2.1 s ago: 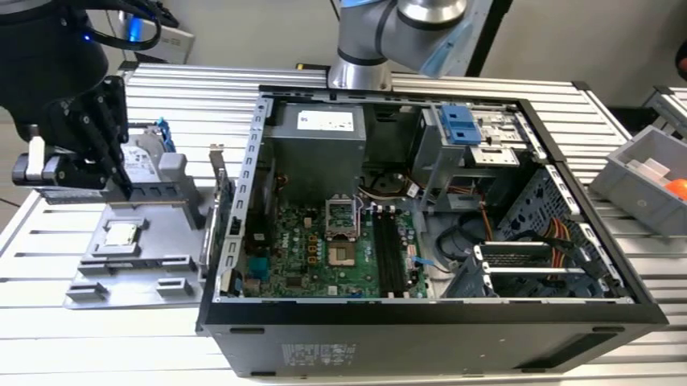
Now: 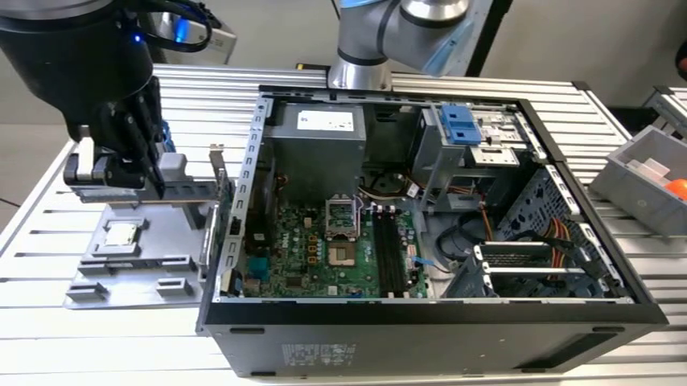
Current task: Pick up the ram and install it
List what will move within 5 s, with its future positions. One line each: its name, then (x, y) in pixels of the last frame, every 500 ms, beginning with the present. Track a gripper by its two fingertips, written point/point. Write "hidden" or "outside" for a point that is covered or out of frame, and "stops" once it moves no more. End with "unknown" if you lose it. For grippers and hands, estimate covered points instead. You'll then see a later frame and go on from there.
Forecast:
RAM stick: (147, 193) (151, 193) (155, 193) (161, 193) (169, 193) (177, 193) (185, 193) (194, 193) (202, 193) (209, 193) (217, 193)
gripper: (153, 193)/(153, 193) (158, 193)/(158, 193) (163, 193)/(163, 193) (167, 193)/(167, 193) (175, 193)/(175, 193) (185, 193)/(185, 193) (193, 193)/(193, 193) (203, 193)/(203, 193) (213, 193)/(213, 193) (219, 193)/(219, 193) (226, 193)/(226, 193)

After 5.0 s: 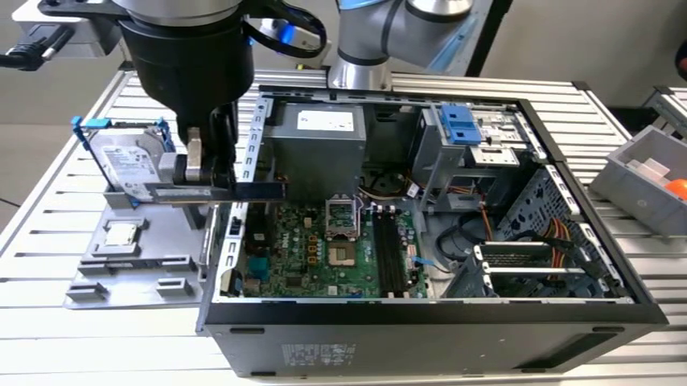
RAM stick: (217, 193) (226, 193) (236, 193) (245, 193) (253, 193) (260, 193) (274, 193) (284, 193) (291, 193) (295, 193) (300, 193)
gripper: (226, 193)/(226, 193) (236, 193)/(236, 193) (247, 193)/(247, 193) (256, 194)/(256, 194) (263, 194)/(263, 194) (268, 194)/(268, 194) (284, 194)/(284, 194) (291, 194)/(291, 194) (298, 194)/(298, 194) (304, 194)/(304, 194) (309, 194)/(309, 194)

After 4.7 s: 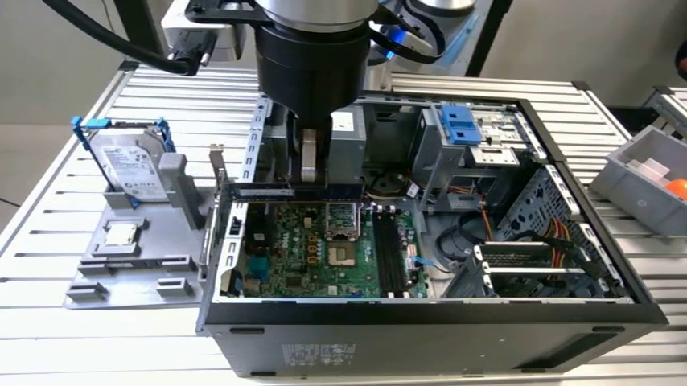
RAM stick: (296, 193) (303, 193) (308, 193) (313, 193) (318, 193) (321, 193) (324, 193) (328, 193) (332, 193) stops
gripper: (306, 194)/(306, 194) (311, 194)/(311, 194) (316, 194)/(316, 194) (321, 194)/(321, 194) (325, 194)/(325, 194) (328, 194)/(328, 194) (332, 194)/(332, 194) (335, 194)/(335, 194) (338, 194)/(338, 194) (341, 195)/(341, 195) (344, 195)/(344, 195)

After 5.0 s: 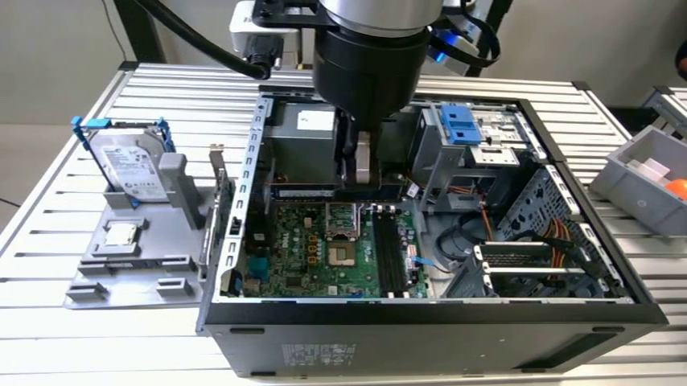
RAM stick: (337, 193) (342, 192) (347, 191) (351, 190) (356, 189) (360, 184) (365, 180) (370, 177) (371, 176) stops
gripper: (344, 195)/(344, 195) (351, 195)/(351, 195) (355, 194)/(355, 194) (359, 193)/(359, 193) (362, 189)/(362, 189) (365, 185)/(365, 185) (370, 181)/(370, 181) (374, 177)/(374, 177) stops

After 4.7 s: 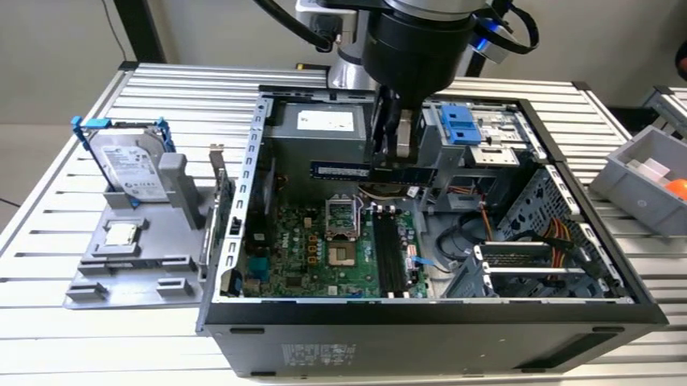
RAM stick: (374, 175) (377, 174) (380, 174) (383, 173) (389, 173) (395, 173) (401, 172) (407, 172) (412, 172) (414, 169) (415, 166)
gripper: (377, 175)/(377, 175) (377, 175)/(377, 175) (381, 175)/(381, 175) (387, 175)/(387, 175) (393, 174)/(393, 174) (398, 174)/(398, 174) (404, 173)/(404, 173) (410, 173)/(410, 173) (415, 172)/(415, 172) stops

